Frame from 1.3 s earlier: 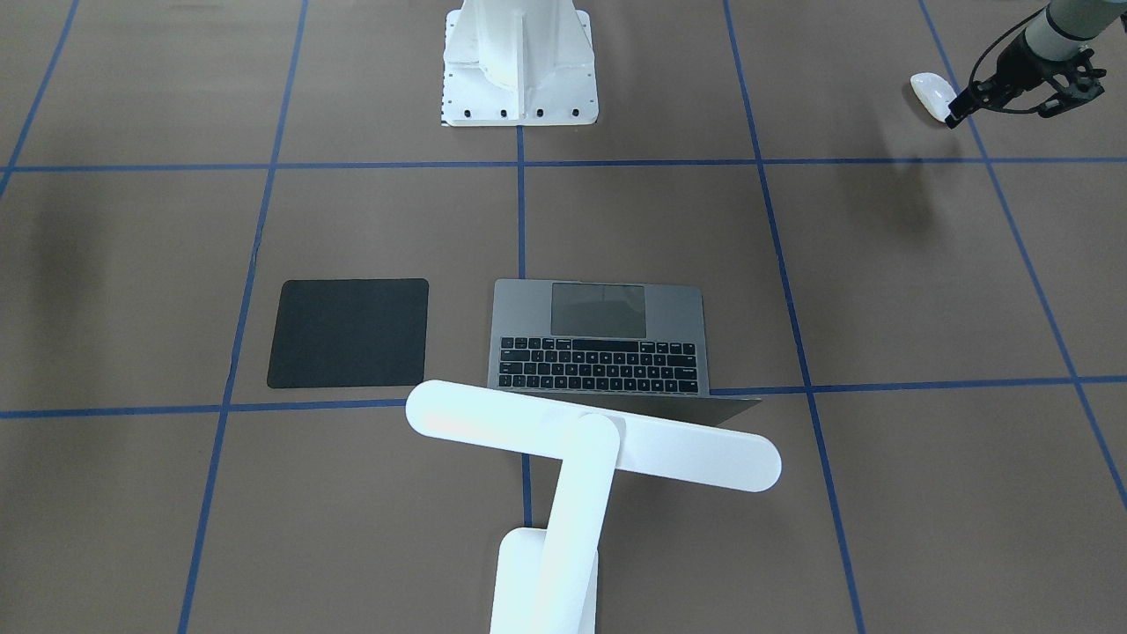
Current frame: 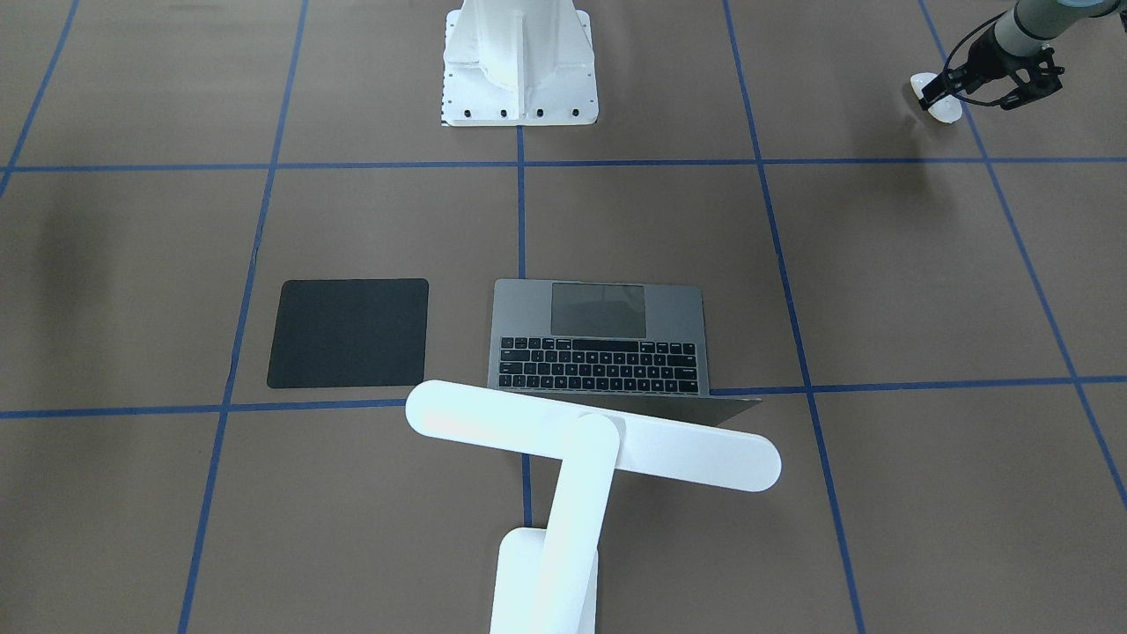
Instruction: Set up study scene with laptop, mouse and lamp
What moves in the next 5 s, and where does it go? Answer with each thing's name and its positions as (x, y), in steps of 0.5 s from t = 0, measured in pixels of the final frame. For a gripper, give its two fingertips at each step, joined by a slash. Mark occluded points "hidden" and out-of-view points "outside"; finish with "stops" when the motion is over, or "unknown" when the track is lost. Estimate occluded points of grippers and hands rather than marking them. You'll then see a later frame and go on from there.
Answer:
white computer mouse: (935, 97) (935, 97) (935, 97) (926, 95) (896, 90) (836, 113) (761, 148) (686, 183) (579, 223) (477, 262) (408, 300)
robot's left gripper: (964, 91)/(922, 105) (959, 89)/(919, 102) (952, 90)/(918, 102) (941, 90)/(915, 99) (901, 86)/(875, 91) (839, 98)/(813, 99) (777, 136)/(747, 134) (702, 180)/(668, 177) (598, 218)/(560, 216) (493, 261)/(453, 262) (428, 300)/(387, 301)

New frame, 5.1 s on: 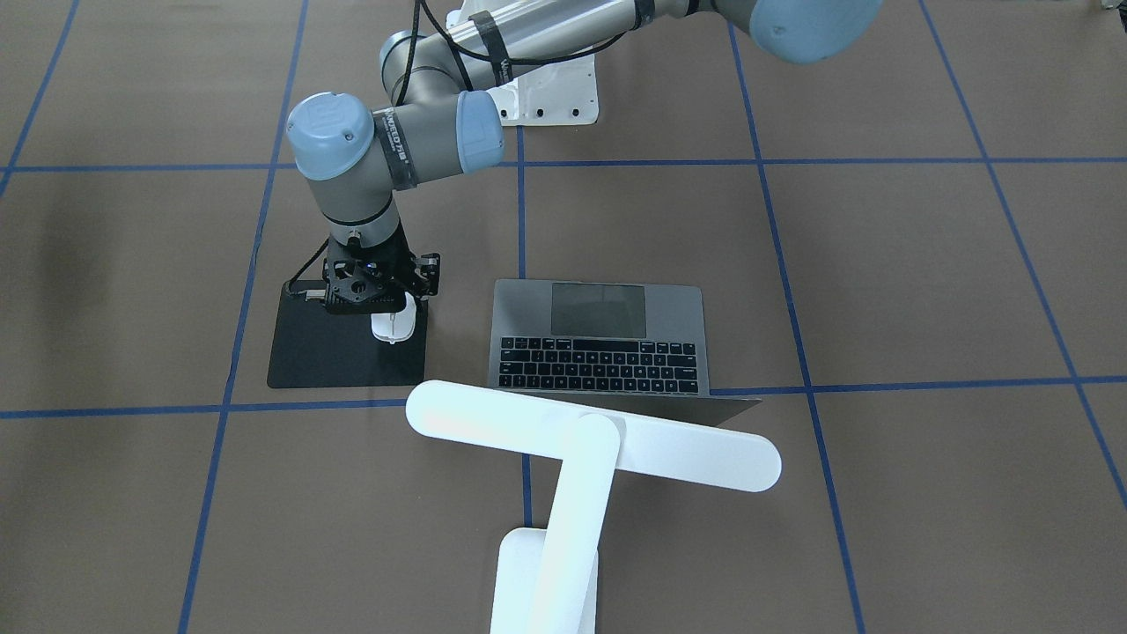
robot's left gripper: (420, 307)/(380, 308) (405, 309)/(365, 311) (399, 307)/(359, 310) (400, 304)/(360, 308) (402, 303)/(358, 307) (407, 292)/(343, 297) (516, 261)/(451, 260) (728, 238)/(664, 227) (987, 236)/(918, 219) outside/(1072, 218) outside/(1102, 218)

